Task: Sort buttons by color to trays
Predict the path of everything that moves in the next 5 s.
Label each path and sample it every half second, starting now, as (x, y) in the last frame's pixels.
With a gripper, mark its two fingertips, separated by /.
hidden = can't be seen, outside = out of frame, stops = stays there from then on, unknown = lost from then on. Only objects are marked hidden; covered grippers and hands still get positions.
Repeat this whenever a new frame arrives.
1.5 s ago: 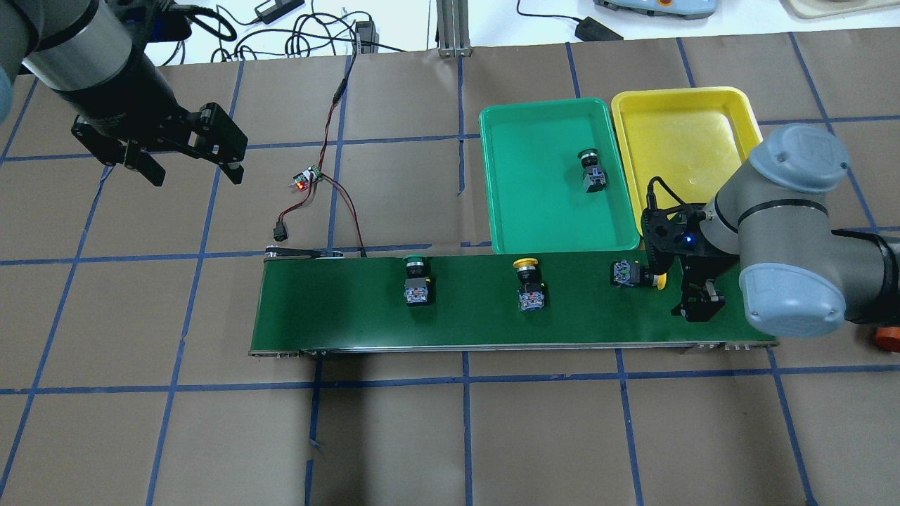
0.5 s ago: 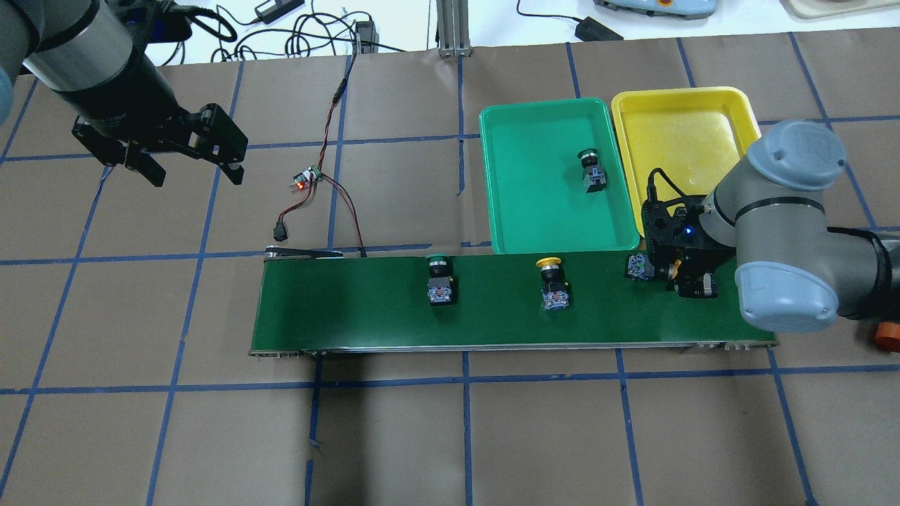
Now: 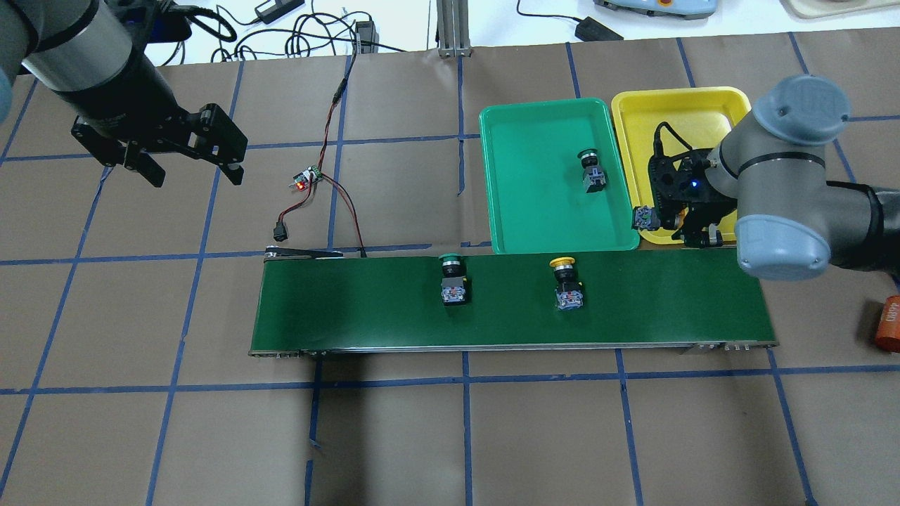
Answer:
yellow push button: (660, 218) (667, 207) (674, 195) (679, 187) hidden hidden hidden (679, 187) stops
yellow push button: (567, 284) (579, 283) (591, 283) (604, 282) (616, 282) (627, 282) (638, 281) (650, 281) (661, 281) (672, 281) (680, 239)
green push button: (453, 278) (465, 278) (477, 278) (490, 278) (502, 278) (513, 278) (524, 278) (534, 277) (546, 277) (556, 277) (568, 277)
robot's right gripper: (678, 236)/(673, 214) (697, 189)/(691, 169) (706, 194)/(697, 161) (685, 208)/(683, 168) (651, 227)/(665, 189) (630, 247)/(663, 214) (627, 243)/(673, 218) (639, 247)/(691, 231) (649, 274)/(701, 262) (649, 277)/(695, 266) (662, 269)/(680, 264)

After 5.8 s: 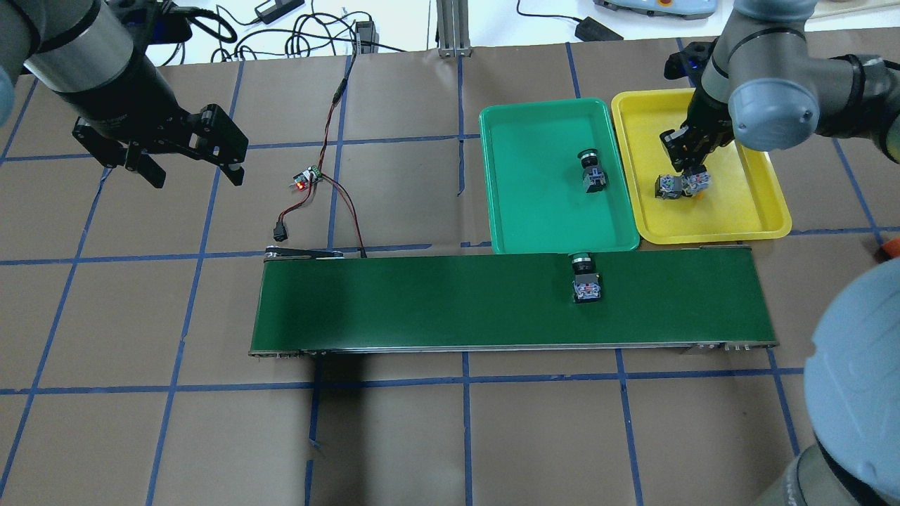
yellow push button: (693, 171) (708, 172) (716, 180) (719, 180) (719, 180) hidden hidden hidden hidden hidden (719, 180)
green push button: (585, 277) (595, 277) (605, 276) (616, 275) (628, 275) (640, 275) (652, 275) (658, 274) (650, 255) (626, 204) (596, 157)
robot's right gripper: (679, 167)/(697, 162) (708, 160)/(723, 154) (711, 165)/(742, 152) (693, 186)/(739, 168) (671, 234)/(722, 219) (644, 266)/(698, 256) (632, 283)/(686, 276) (637, 291)/(675, 286) (642, 274)/(667, 271) (610, 210)/(634, 208) (573, 149)/(596, 145)

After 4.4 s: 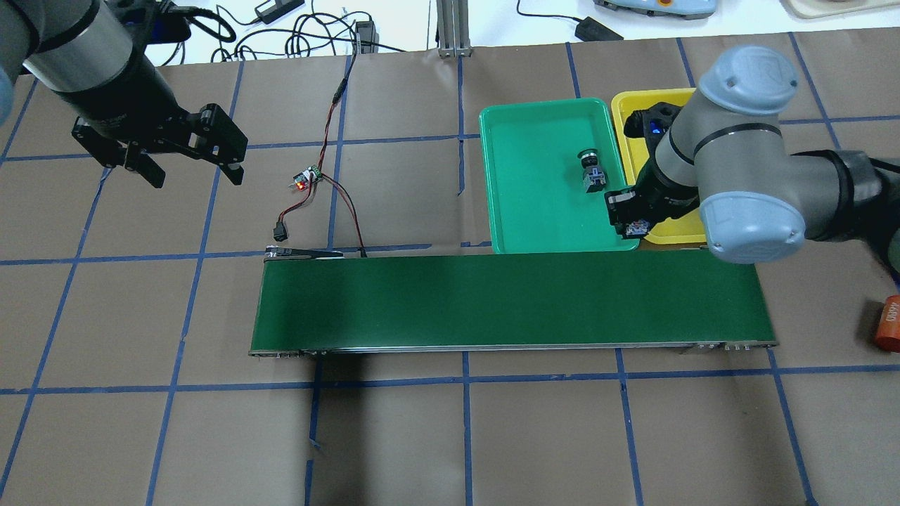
green push button: (633, 215) (603, 167) (579, 160) (572, 193) stops
robot's right gripper: (621, 229)/(645, 227) (577, 154)/(600, 150) (568, 148)/(607, 139) (563, 144)/(617, 132) (584, 126)/(648, 113) (603, 119)/(678, 104) (599, 149)/(672, 135) (601, 159)/(676, 148) (598, 153)/(677, 152) stops

